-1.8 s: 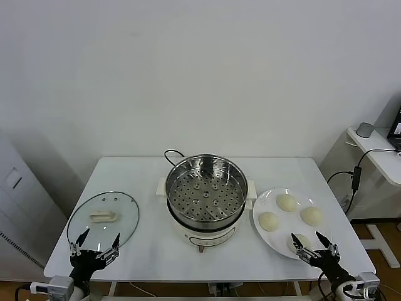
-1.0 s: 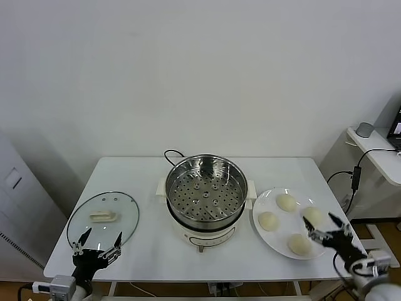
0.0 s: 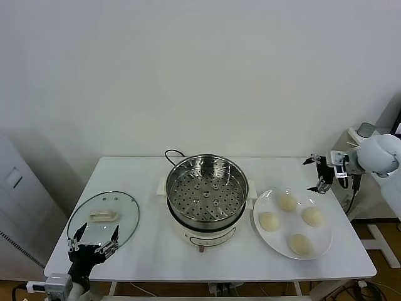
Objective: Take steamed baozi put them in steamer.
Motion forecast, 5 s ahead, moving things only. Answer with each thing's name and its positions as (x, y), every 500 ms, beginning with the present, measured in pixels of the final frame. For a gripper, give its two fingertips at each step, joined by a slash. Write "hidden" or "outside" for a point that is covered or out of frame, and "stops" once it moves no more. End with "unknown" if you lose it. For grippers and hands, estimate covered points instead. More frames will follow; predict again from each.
white baozi: (286, 202) (286, 202) (286, 202) (286, 202) (286, 201) (286, 201) (278, 180) (247, 153) (223, 150) (211, 160) (201, 170)
robot's right gripper: (304, 170)/(307, 192) (292, 184)/(296, 205) (288, 191)/(293, 212) (287, 192)/(291, 212) (286, 194)/(290, 212) (287, 196)/(289, 205) (276, 169)/(278, 179) (233, 141)/(238, 151) (204, 150)/(214, 157) (198, 162)/(209, 166) (195, 170)/(205, 174)

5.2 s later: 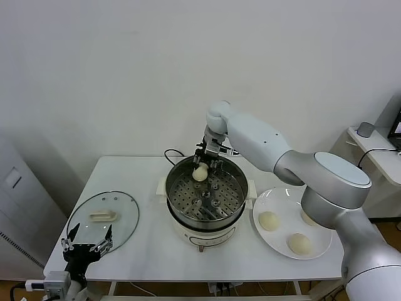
white baozi: (269, 221) (269, 221) (269, 221) (269, 221) (269, 221) (269, 221) (269, 221) (269, 221) (269, 221) (269, 220) (280, 199)
robot's left gripper: (81, 224)/(111, 225) (81, 224)/(112, 225) (84, 223)/(114, 225) (83, 223)/(113, 224) (85, 226)/(115, 227) (85, 228)/(115, 230) (86, 230)/(115, 231) (86, 231)/(115, 233) (87, 231)/(116, 233) (91, 230)/(120, 232) (93, 226)/(122, 228)
robot's right gripper: (194, 171)/(205, 175) (192, 170)/(214, 177) (213, 150)/(234, 164) (273, 147)/(284, 169) (279, 189)/(286, 213) (272, 205)/(277, 228) (268, 208)/(273, 230) (268, 210)/(272, 232) (267, 213)/(271, 232) (270, 214)/(272, 224) (280, 187)/(282, 198)

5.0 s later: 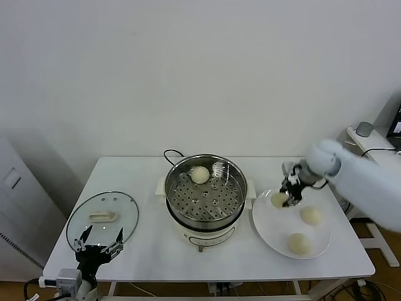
white baozi: (280, 199) (264, 166) (218, 177) (194, 185) (185, 192) (182, 195) stops
robot's left gripper: (93, 226)/(122, 228) (95, 223)/(123, 225) (96, 223)/(124, 224) (96, 221)/(125, 222) (97, 220)/(125, 222) (97, 220)/(125, 221) (96, 227)/(124, 228) (97, 235)/(125, 236) (97, 237)/(125, 238) (99, 237)/(126, 238) (100, 236)/(127, 237)
robot's right gripper: (280, 187)/(282, 198) (254, 162)/(255, 172) (208, 175)/(208, 185) (185, 189)/(185, 198) (183, 186)/(183, 203) (204, 168)/(206, 189) (272, 162)/(277, 185) (292, 194)/(301, 217) (297, 214)/(306, 237) (297, 226)/(306, 249) (295, 231)/(304, 254)

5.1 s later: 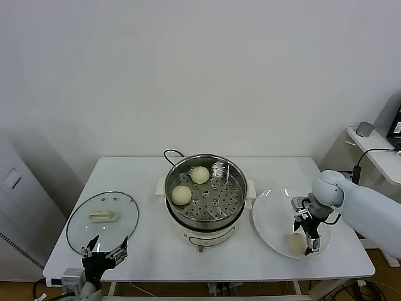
white baozi: (300, 244) (299, 244) (298, 240) (293, 214) (260, 167) (224, 168) (212, 193) (207, 207) (208, 211) stops
robot's left gripper: (100, 236)/(127, 237) (100, 236)/(127, 237) (101, 236)/(128, 236) (98, 233)/(125, 234) (90, 231)/(118, 231) (91, 229)/(119, 230) (92, 229)/(120, 230) stops
robot's right gripper: (295, 231)/(303, 254) (294, 234)/(302, 255) (297, 237)/(301, 247) (289, 201)/(293, 211) (245, 161)/(250, 170) (216, 172)/(227, 178) (200, 198)/(212, 198) (198, 211)/(210, 210) (195, 211)/(217, 210) (210, 182)/(235, 190) (285, 157)/(299, 180)

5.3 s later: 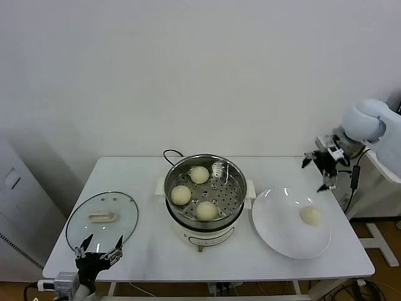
white baozi: (312, 216) (312, 216) (311, 215) (310, 215) (311, 216) (310, 216) (313, 212) (302, 182) (262, 165) (234, 172) (228, 180)
robot's left gripper: (94, 235)/(122, 236) (92, 241)/(120, 241) (93, 244)/(120, 245) (93, 244)/(121, 245) (93, 245)/(121, 246) (93, 246)/(120, 246) (94, 245)/(121, 245) (91, 239)/(119, 239) (87, 235)/(116, 235) stops
robot's right gripper: (306, 173)/(317, 196) (307, 195)/(316, 217) (304, 201)/(311, 222) (308, 203)/(314, 224) (307, 206)/(314, 226) (307, 207)/(313, 226) (311, 208)/(314, 218) (300, 175)/(303, 185) (253, 161)/(255, 171) (229, 169)/(230, 179) (227, 178)/(228, 187)

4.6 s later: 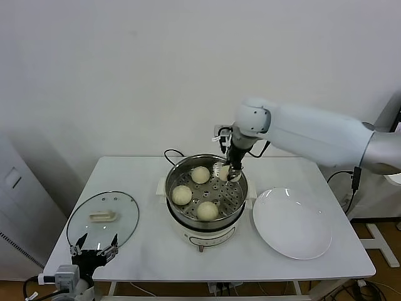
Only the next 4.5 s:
white baozi: (229, 174) (227, 182) (227, 186) stops
robot's left gripper: (88, 234)/(117, 234) (89, 234)/(117, 234) (89, 234)/(117, 234) (90, 233)/(118, 233) (91, 231)/(119, 231) (93, 226)/(121, 226) (97, 219)/(125, 220) (91, 213)/(119, 214) (87, 201)/(110, 213) (91, 198)/(96, 214)
robot's right gripper: (227, 171)/(228, 181) (228, 179)/(228, 189) (226, 182)/(227, 192) (228, 177)/(229, 195) (231, 162)/(230, 184) (230, 134)/(223, 156) (261, 113)/(241, 126) (310, 157)/(287, 155) (323, 187)/(299, 182) (322, 195)/(298, 189)

